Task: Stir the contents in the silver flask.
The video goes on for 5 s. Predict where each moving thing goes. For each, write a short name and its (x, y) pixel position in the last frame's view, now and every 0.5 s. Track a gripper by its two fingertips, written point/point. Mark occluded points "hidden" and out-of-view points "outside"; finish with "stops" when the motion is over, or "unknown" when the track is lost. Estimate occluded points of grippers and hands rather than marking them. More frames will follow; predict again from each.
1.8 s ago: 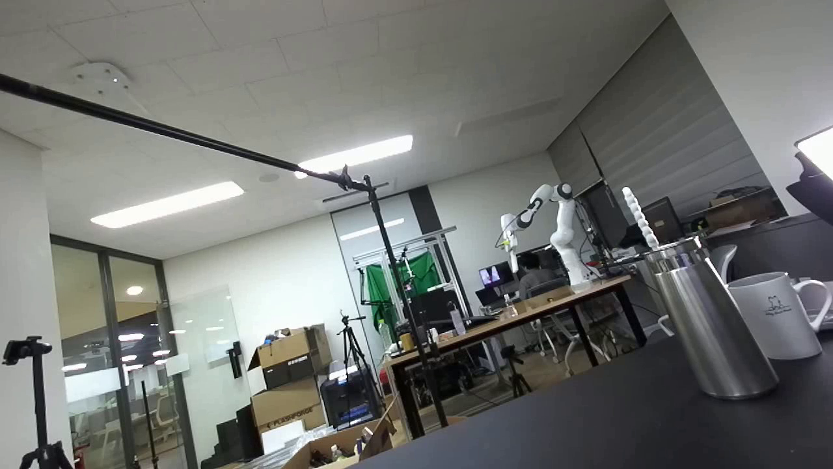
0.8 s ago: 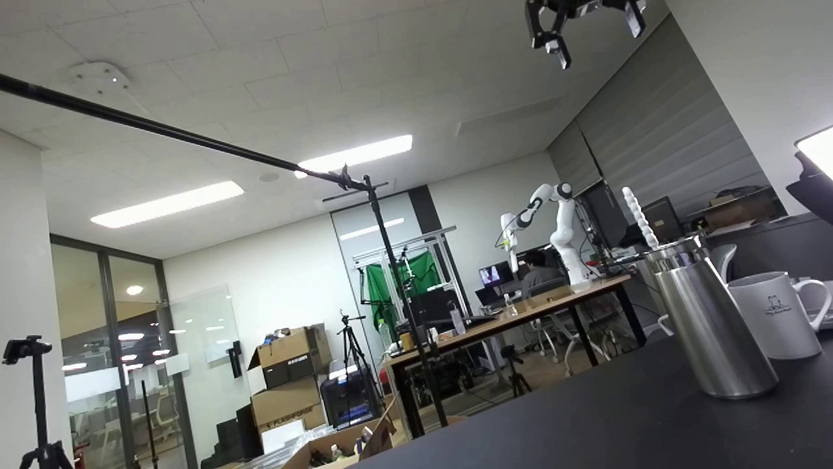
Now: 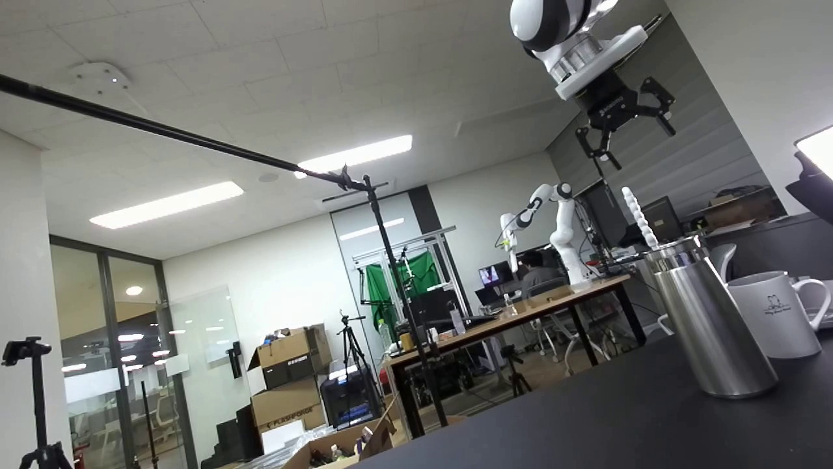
white twisted stirrer: (678, 284) (677, 284) (676, 285) (675, 284) (672, 264) (671, 215) (704, 213) (725, 237) (716, 255) (718, 260) (679, 221)
silver flask: (708, 319) (708, 319) (708, 319) (708, 319) (706, 318) (714, 319) (743, 309) (751, 308) (729, 318) stops
gripper: (670, 136)/(621, 167) (651, 190)/(602, 215) (655, 217)/(605, 237) (645, 229)/(624, 236) (646, 214)/(637, 217) (642, 168)/(632, 172) (695, 163)/(684, 167) (718, 185)/(707, 188) (700, 204)/(689, 208) (705, 210)/(693, 214) (664, 176)/(653, 179)

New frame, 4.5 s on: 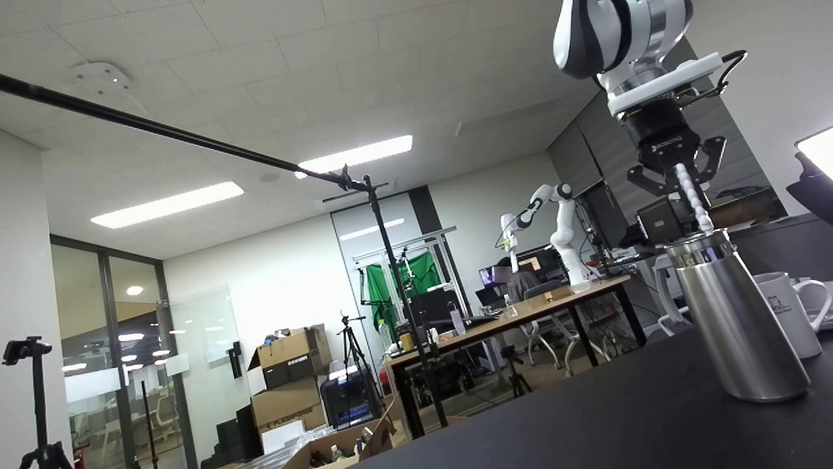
white twisted stirrer: (718, 261) (676, 218) (683, 209) (708, 230) (692, 221) (707, 215) (722, 220) (706, 223) (689, 212) (708, 227) (726, 241)
silver flask: (734, 317) (734, 317) (734, 317) (734, 317) (734, 317) (743, 314) (752, 311) (752, 313) (747, 315) (750, 316) (754, 315)
gripper: (705, 210)/(693, 214) (660, 171)/(649, 175) (661, 148)/(651, 151) (711, 178)/(700, 182) (695, 178)/(684, 181) (676, 143)/(666, 147) (734, 173)/(722, 178) (682, 170)/(672, 174) (648, 151)/(639, 154) (673, 156)/(664, 160) (721, 195)/(710, 199)

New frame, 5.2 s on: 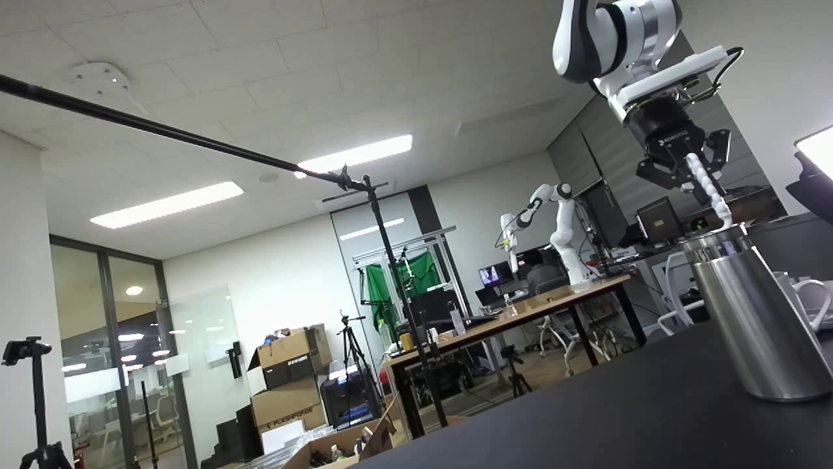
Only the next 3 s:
white twisted stirrer: (734, 246) (690, 214) (687, 215) (694, 226) (689, 219) (714, 257) (738, 255)
gripper: (720, 199)/(709, 203) (668, 163)/(659, 167) (673, 157)/(663, 160) (709, 186)/(699, 189) (673, 163)/(664, 167) (669, 140)/(644, 150) (678, 135)/(636, 152)

